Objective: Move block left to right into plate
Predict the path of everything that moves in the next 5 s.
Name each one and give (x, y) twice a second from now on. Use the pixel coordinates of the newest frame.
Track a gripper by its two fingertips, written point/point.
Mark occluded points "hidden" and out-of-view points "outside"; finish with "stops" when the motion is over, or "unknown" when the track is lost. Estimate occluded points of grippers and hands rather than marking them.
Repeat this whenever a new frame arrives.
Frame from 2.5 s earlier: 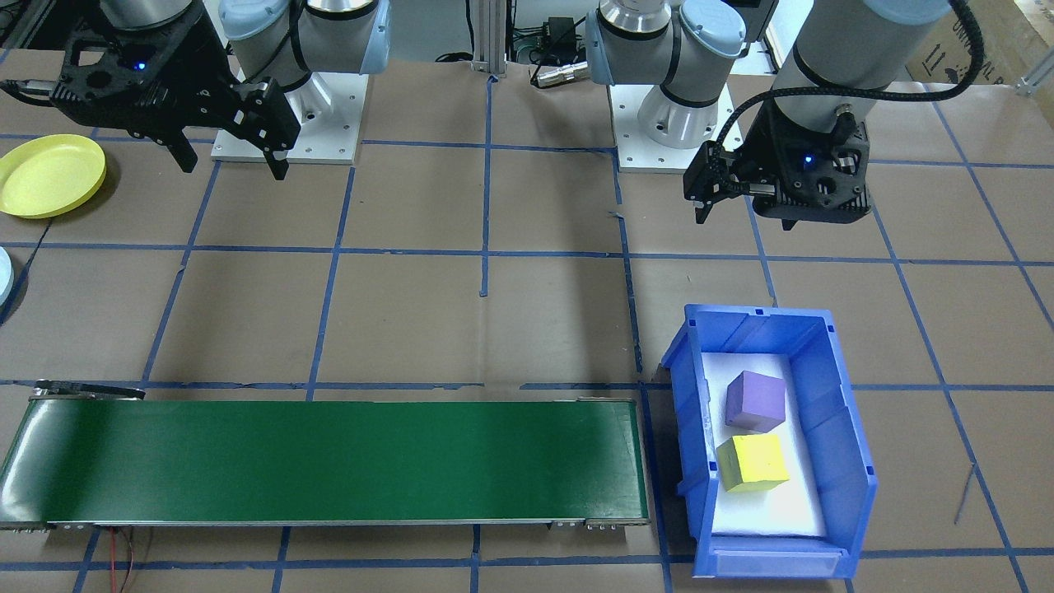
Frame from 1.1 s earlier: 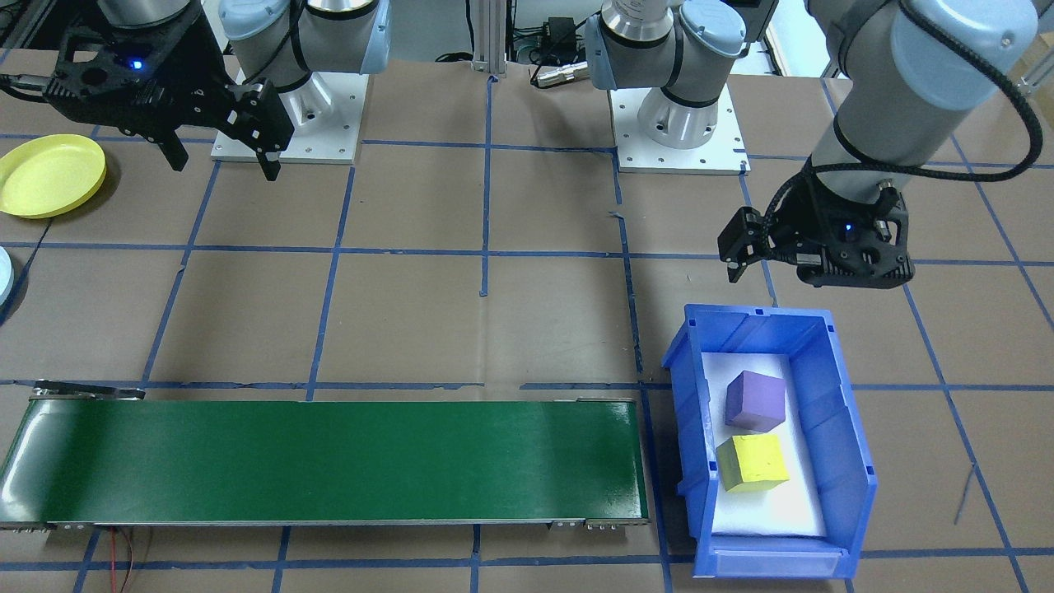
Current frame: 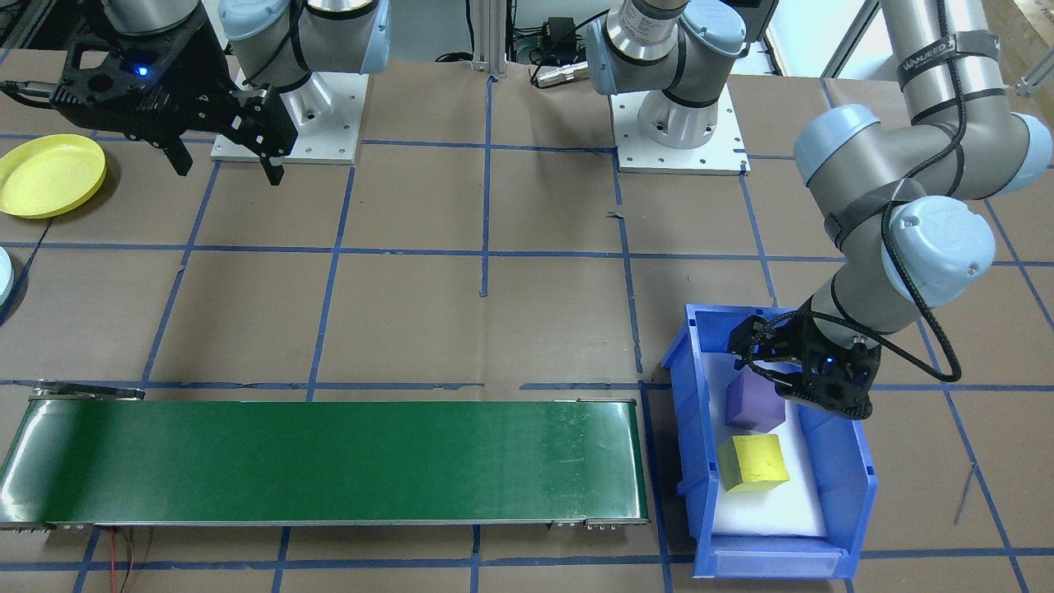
purple block: (756, 400) (756, 400) (756, 400) (756, 400) (756, 400) (759, 397) (776, 378) (793, 359) (747, 375) (669, 410) (591, 444)
robot's left gripper: (809, 387)/(741, 366) (787, 397)/(724, 376) (787, 407)/(725, 386) (800, 407)/(735, 386) (796, 404)/(732, 383) (767, 404)/(730, 392) (765, 402)/(741, 394) (809, 362)/(780, 355) (770, 367)/(740, 358) (631, 409)/(603, 401) (612, 438)/(545, 423)

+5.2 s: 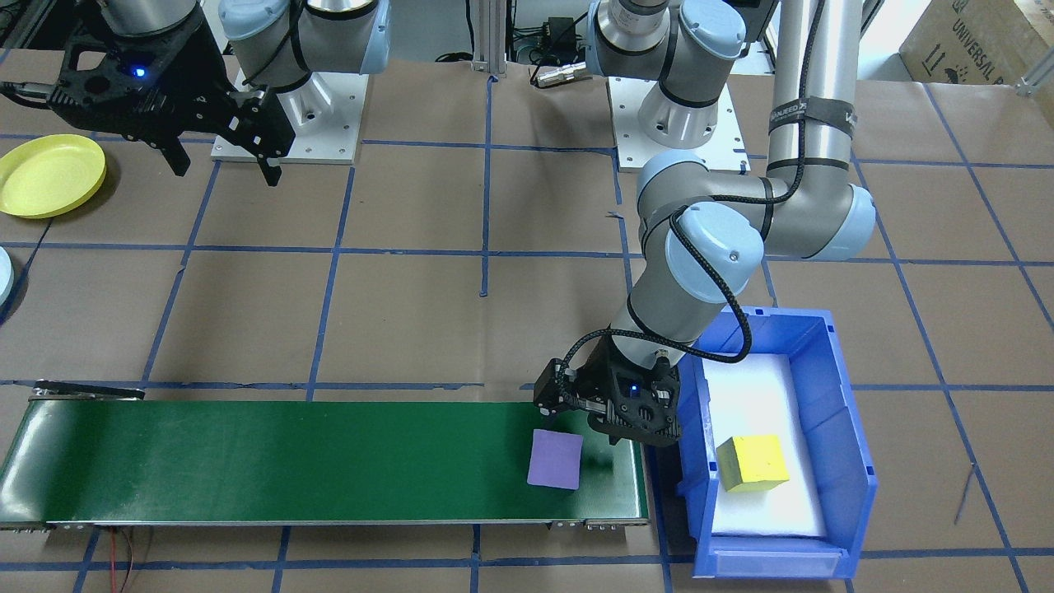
purple block: (555, 460) (530, 455) (504, 455) (478, 455) (451, 455) (423, 456) (396, 456) (367, 456) (339, 456) (311, 456) (283, 456)
yellow block: (753, 463) (753, 463) (753, 463) (753, 463) (753, 463) (753, 463) (753, 463) (754, 464) (770, 443) (716, 422) (598, 403)
robot's left gripper: (611, 439)/(545, 423) (688, 432)/(614, 417) (820, 427)/(743, 413) (813, 448)/(743, 435) (806, 459)/(738, 449) (807, 468)/(740, 459) (791, 475)/(728, 468) (761, 479)/(738, 476) (781, 469)/(763, 466) (721, 409)/(700, 405) (597, 402)/(578, 397)
robot's right gripper: (272, 180)/(187, 170) (272, 180)/(187, 170) (269, 185)/(185, 176) (223, 211)/(141, 198) (166, 297)/(97, 282) (141, 378)/(80, 367) (174, 406)/(121, 405) (190, 426)/(144, 435) (166, 431)/(124, 441) stops

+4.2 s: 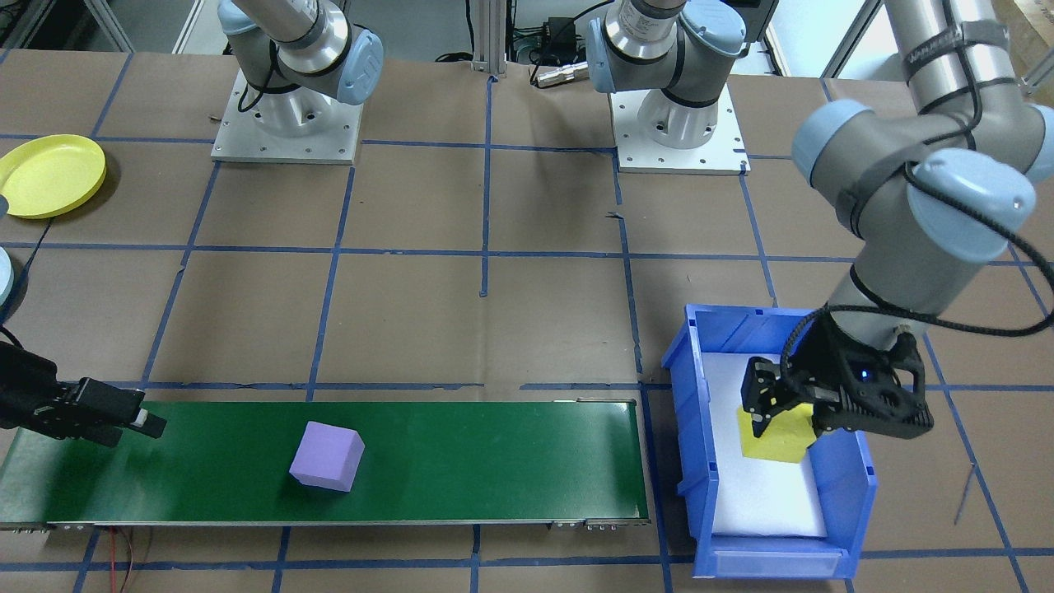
purple block: (326, 456) (298, 456) (270, 456) (241, 456) (213, 456) (185, 456) (157, 456) (128, 456) (79, 444) (33, 430) hidden
yellow block: (777, 432) (660, 413) (571, 405) (549, 420) (526, 435) (500, 435) (473, 435) (447, 435) (421, 435) (396, 435) (371, 435)
robot's left gripper: (782, 441)/(762, 437) (649, 395)/(629, 390) (580, 419)/(556, 413) (600, 435)/(530, 416) (647, 425)/(571, 407) (759, 299)/(682, 287) (774, 234)/(698, 228) (793, 226)/(714, 223) (788, 221)/(710, 221) (785, 218)/(708, 218) (783, 213)/(706, 214)
robot's right gripper: (163, 430)/(122, 439) (161, 428)/(120, 436) (166, 425)/(126, 432) (165, 425)/(126, 432) (163, 426)/(124, 432) (155, 433)/(118, 435) (150, 448)/(114, 447) (145, 461)/(111, 457) (128, 458)/(115, 456) (15, 408)/outside outside

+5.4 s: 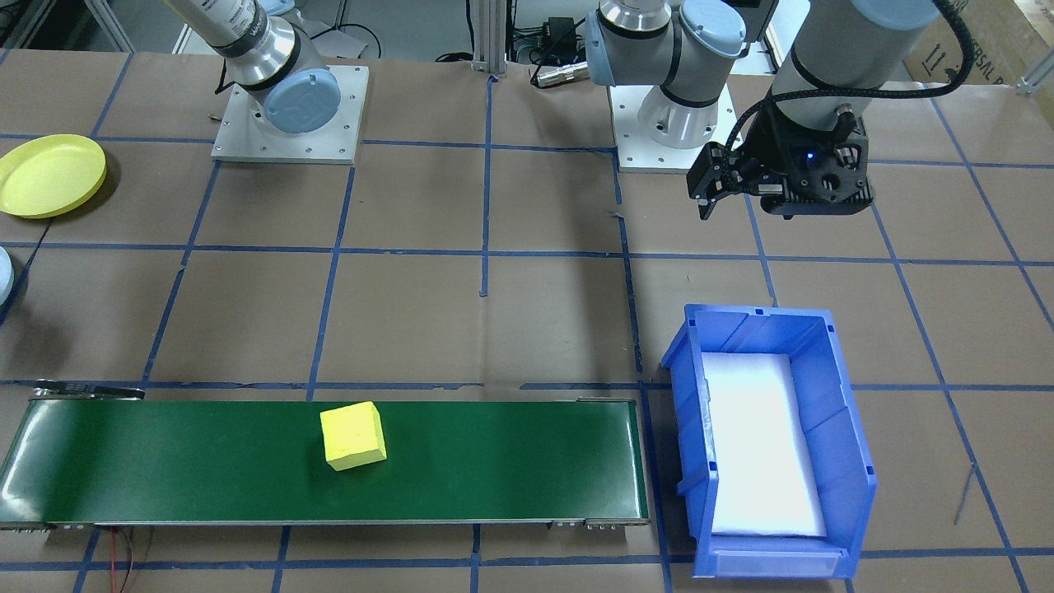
yellow block: (352, 435) (328, 435) (304, 435) (280, 435) (255, 435) (229, 435) (203, 435) (168, 436) (131, 436) (75, 350) (15, 244)
robot's right gripper: outside outside (3, 347)/outside (90, 398)/(31, 411) (125, 428)/(69, 448) (172, 433)/(114, 457) (210, 427)/(155, 450) (217, 430)/(167, 448) (159, 444)/(140, 448) (86, 404)/(66, 406) (19, 254)/(1, 252)

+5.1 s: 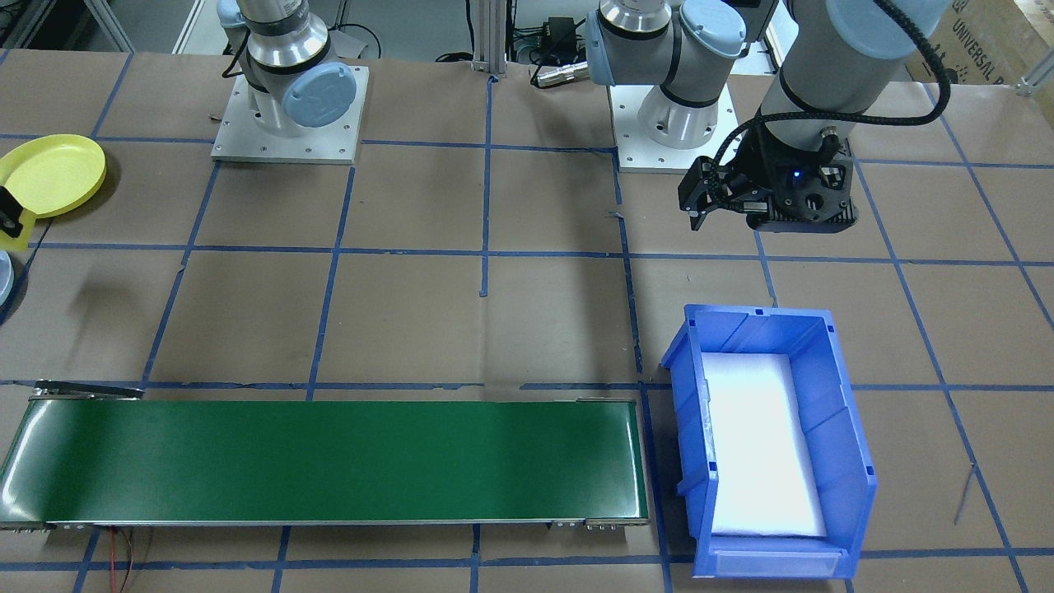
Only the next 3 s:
yellow block: (5, 226) (26, 201) (47, 176) (53, 170) stops
robot's right gripper: (12, 234)/outside (36, 167)/outside (40, 170)/outside (25, 216)/outside (153, 258)/(79, 245) (267, 217)/(183, 211) (287, 176)/(204, 172)

